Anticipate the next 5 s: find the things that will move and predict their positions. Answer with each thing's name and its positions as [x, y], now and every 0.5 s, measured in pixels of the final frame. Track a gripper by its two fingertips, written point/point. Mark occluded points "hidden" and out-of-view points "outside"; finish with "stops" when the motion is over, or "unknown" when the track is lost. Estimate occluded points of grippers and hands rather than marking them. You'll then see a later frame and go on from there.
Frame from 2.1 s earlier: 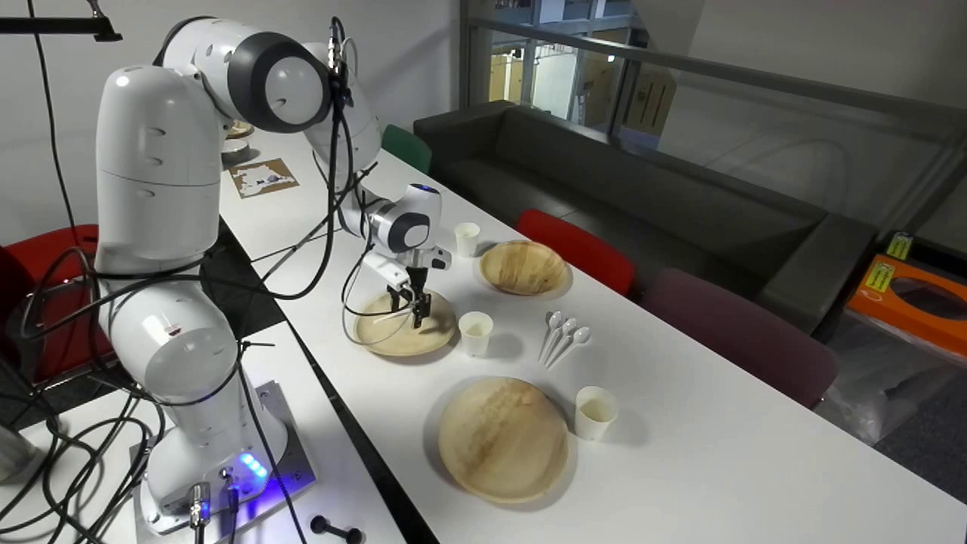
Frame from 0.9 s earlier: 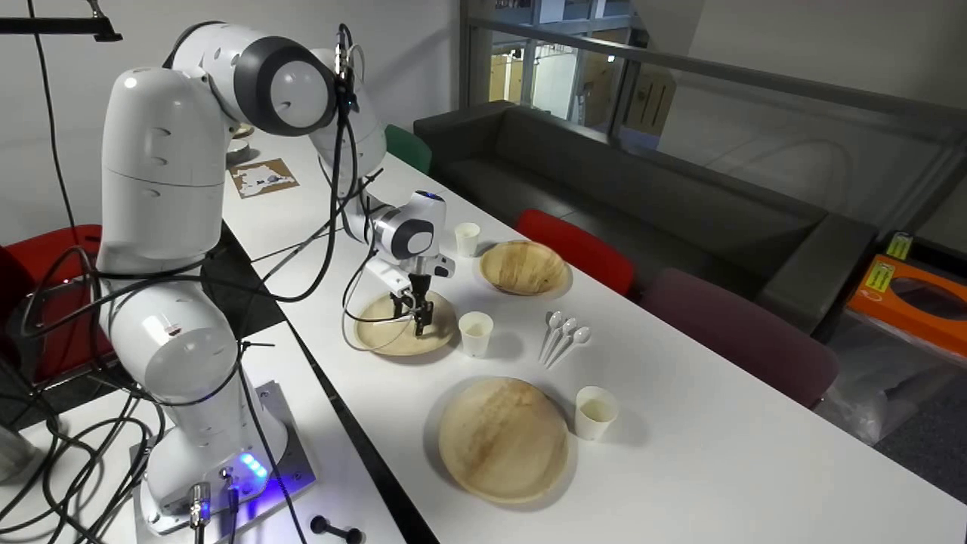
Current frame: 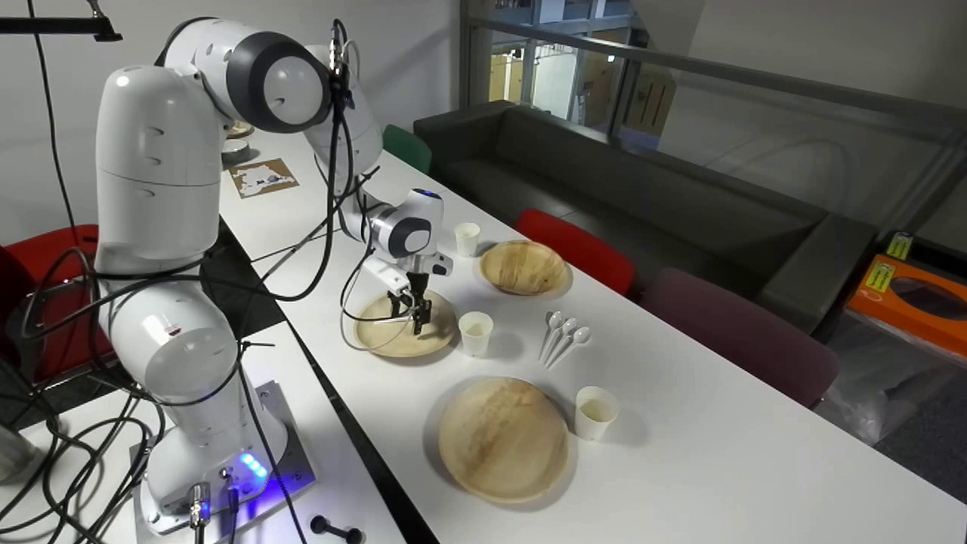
gripper: [416, 334]/[396, 317] [408, 336]/[385, 320] [408, 339]/[384, 322] [405, 336]/[383, 319] [385, 330]/[370, 307] [389, 331]/[378, 306] [393, 338]/[383, 313] [397, 344]/[389, 320] stops

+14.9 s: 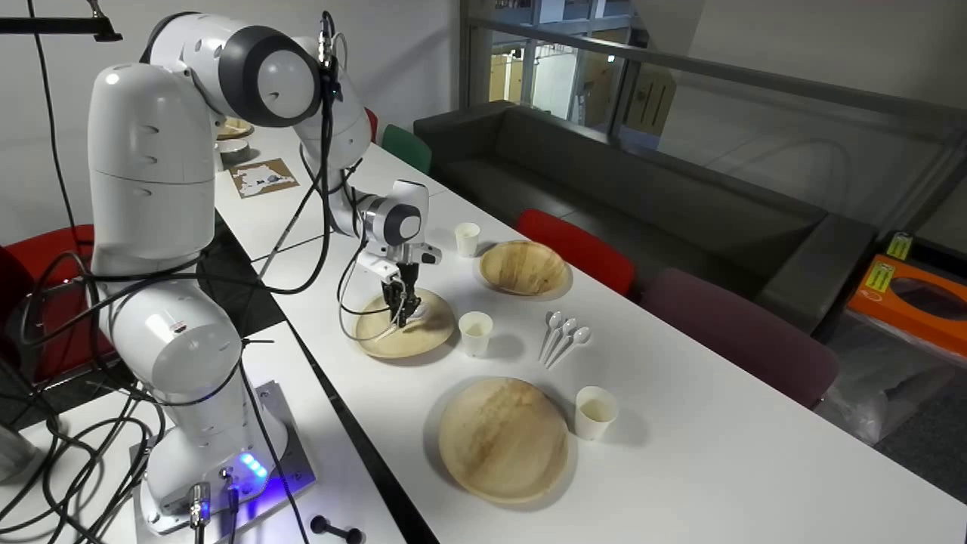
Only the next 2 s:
gripper: [402, 328]/[395, 323] [408, 328]/[390, 317] [398, 324]/[377, 312] [395, 307]/[374, 295] [395, 293]/[374, 283]

